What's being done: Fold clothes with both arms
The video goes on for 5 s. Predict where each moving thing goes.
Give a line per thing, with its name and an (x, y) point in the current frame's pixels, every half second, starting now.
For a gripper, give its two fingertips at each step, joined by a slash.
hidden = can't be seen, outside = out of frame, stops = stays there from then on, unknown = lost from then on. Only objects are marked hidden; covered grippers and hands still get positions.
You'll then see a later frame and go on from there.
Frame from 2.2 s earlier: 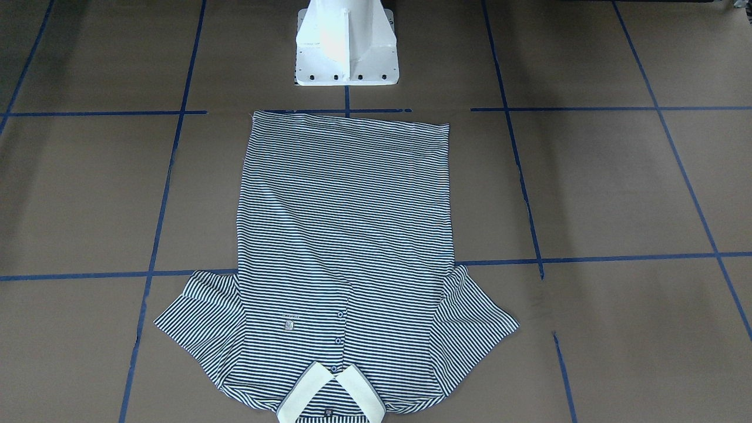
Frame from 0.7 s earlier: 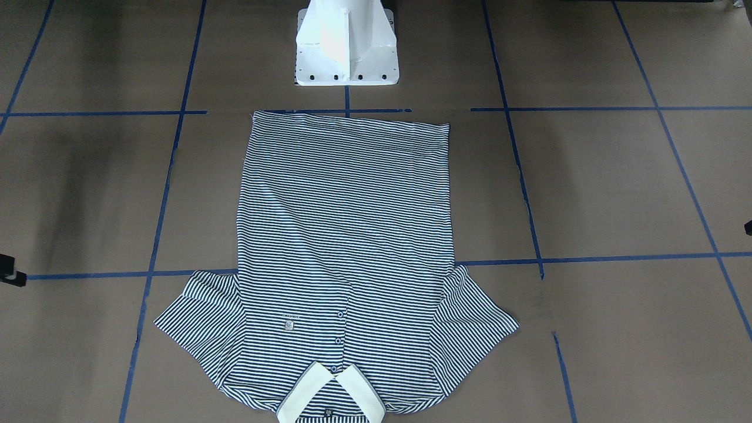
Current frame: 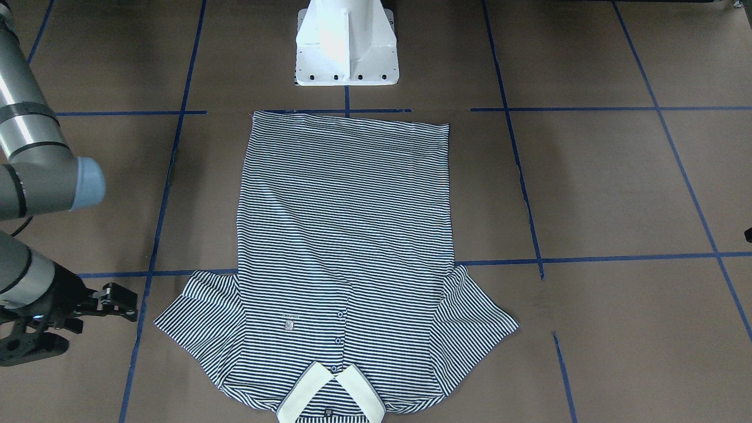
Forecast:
robot's right gripper: (167, 322)/(119, 331) (187, 321)/(141, 329) (190, 313)/(146, 320) (187, 314)/(146, 319) (182, 318)/(149, 322) (171, 322)/(164, 322) (169, 323)/(169, 323) (167, 325)/(165, 325) (181, 320)/(140, 325) (180, 319)/(140, 323) (162, 322)/(161, 322)

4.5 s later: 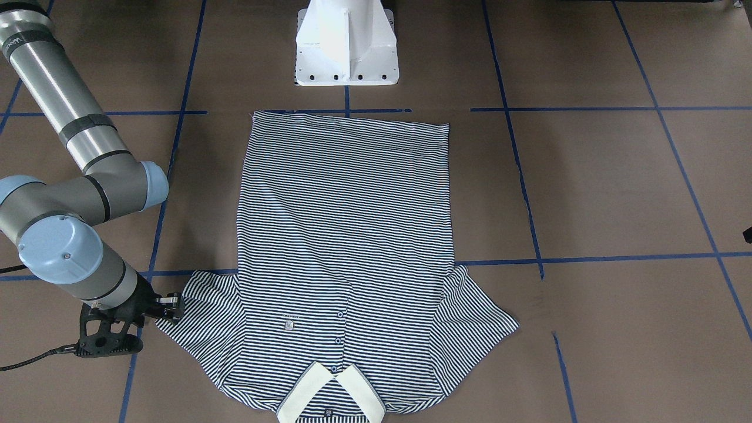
robot's left gripper: outside outside outside outside outside outside outside outside (735, 270)/(685, 256) (606, 275)/(562, 277) (539, 291)/(499, 300)
robot's right gripper: (181, 319)/(140, 323) (162, 322)/(161, 322) (170, 321)/(170, 321) (198, 311)/(198, 311) (265, 301)/(265, 301) (289, 321)/(288, 321) (293, 331)/(293, 331) (315, 327)/(287, 331) (310, 286)/(259, 285) (217, 244)/(162, 250) (184, 223)/(130, 232)

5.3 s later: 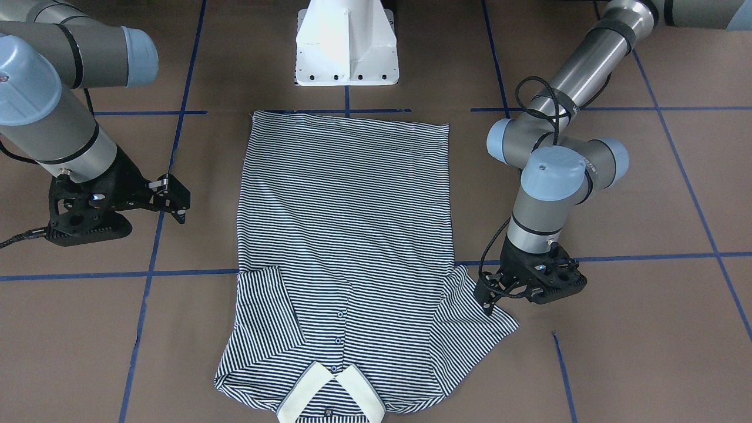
robot's left gripper: (528, 303)/(488, 315) (528, 319)/(488, 333) (522, 316)/(483, 329) (521, 318)/(486, 330) (524, 321)/(490, 332) (525, 324)/(494, 335) (518, 327)/(497, 334) (503, 331)/(503, 331) (481, 319)/(481, 320) (431, 316)/(430, 317) (395, 321)/(395, 321)

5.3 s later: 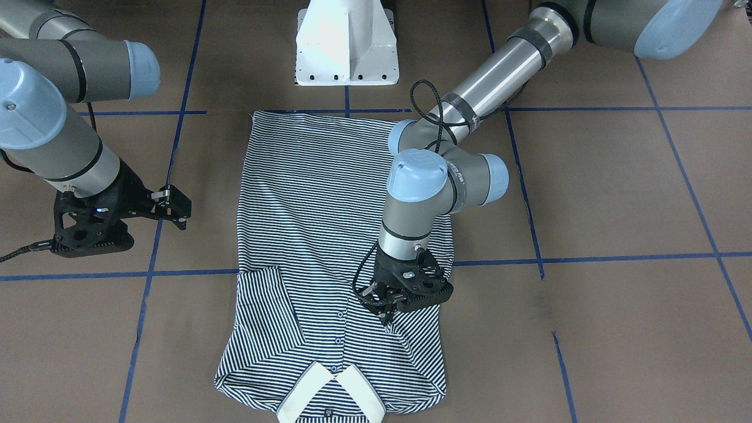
robot's left gripper: (383, 326)/(383, 326) (387, 327)/(371, 331) (392, 309)/(346, 313) (435, 249)/(391, 246) (478, 200)/(432, 192) (482, 192)/(437, 184) (481, 192)/(436, 183) (481, 192)/(436, 183) (482, 192)/(436, 183) (482, 193)/(436, 184) (488, 187)/(446, 185)
robot's right gripper: (183, 226)/(129, 233) (182, 226)/(128, 233) (179, 227)/(126, 235) (185, 196)/(136, 200) (251, 154)/(211, 154) (272, 134)/(237, 130) (271, 126)/(237, 121) (275, 121)/(240, 115) (269, 120)/(250, 117) (261, 117)/(260, 117) (260, 113)/(260, 113)

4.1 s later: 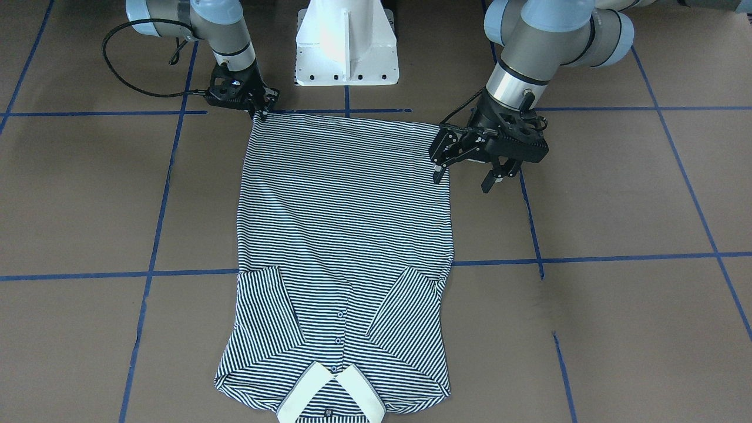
striped polo shirt: (341, 270) (341, 270) (341, 269) (341, 269) (341, 269) (341, 269) (341, 269) (341, 269) (341, 268) (342, 257) (346, 224)
robot's left gripper: (482, 192)/(436, 183) (482, 193)/(437, 184) (489, 184)/(448, 183) (483, 144)/(450, 153) (462, 123)/(433, 134) (458, 124)/(429, 136) (457, 128)/(433, 138) (448, 133)/(441, 136) (442, 132)/(442, 132) (442, 120)/(441, 120) (430, 73)/(430, 73)
robot's right gripper: (267, 120)/(252, 117) (261, 116)/(260, 116) (261, 113)/(260, 113) (263, 110)/(263, 110) (264, 110)/(263, 110) (264, 109)/(263, 109) (265, 109)/(264, 109) (265, 110)/(264, 109) (264, 110)/(263, 110) (260, 102)/(259, 102) (251, 80)/(250, 80)

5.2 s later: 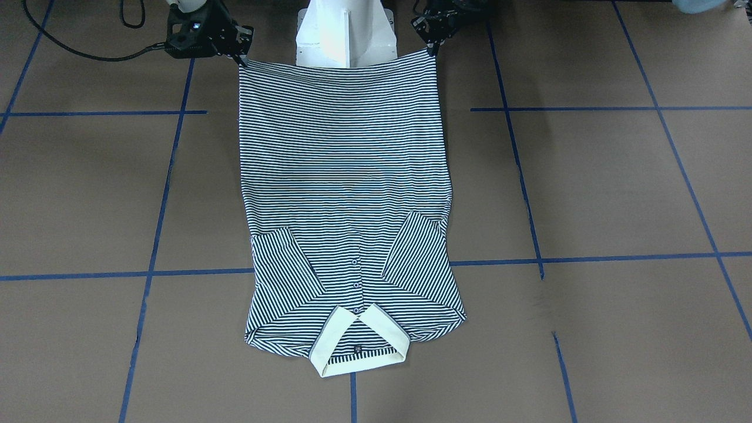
striped polo shirt: (348, 211) (349, 224) (350, 236) (351, 247) (351, 257) (351, 267) stops
robot's left gripper: (432, 58)/(431, 58) (433, 55)/(433, 55) (445, 85)/(444, 85) (458, 143)/(457, 143) (474, 218)/(473, 218) (484, 273)/(484, 273) (483, 293)/(482, 293) (486, 299)/(485, 299) (482, 300)/(481, 300) (485, 297)/(472, 300) (492, 283)/(451, 292)
robot's right gripper: (246, 66)/(245, 66) (248, 55)/(247, 55) (240, 94)/(239, 94) (236, 169)/(235, 169) (227, 248)/(226, 248) (229, 305)/(227, 305) (236, 313)/(235, 313) (236, 314)/(235, 314) (239, 314)/(238, 314) (249, 313)/(229, 312) (269, 295)/(226, 293)

